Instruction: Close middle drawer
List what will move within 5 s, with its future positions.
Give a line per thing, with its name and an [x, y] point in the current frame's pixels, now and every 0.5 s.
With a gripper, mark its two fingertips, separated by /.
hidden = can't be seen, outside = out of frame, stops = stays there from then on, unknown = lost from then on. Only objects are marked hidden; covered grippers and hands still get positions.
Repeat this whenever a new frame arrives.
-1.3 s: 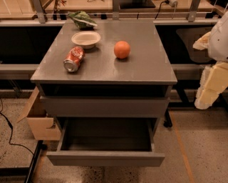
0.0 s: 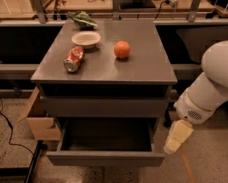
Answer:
gray drawer: [106, 141] [106, 141] [106, 141] [106, 141] [106, 141] [106, 140] [106, 139] [106, 137] [107, 134] stops
robot gripper: [169, 151]/[176, 106] [148, 168]/[157, 133] [141, 175]/[151, 146] [141, 179]/[150, 154] [138, 182]/[146, 166] [135, 181]/[142, 173] [134, 177]/[139, 169] [133, 172]/[136, 166] [131, 164]/[135, 160] [130, 162]/[134, 158] [127, 157]/[131, 152]

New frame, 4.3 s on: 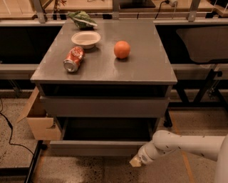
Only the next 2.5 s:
gray drawer: [107, 134] [107, 134] [107, 131] [107, 127] [107, 125] [107, 124]
robot gripper: [131, 164]/[135, 160] [128, 158]/[132, 154] [126, 151]/[129, 147] [123, 143]/[126, 139] [121, 137]/[124, 133] [119, 135]/[123, 131]

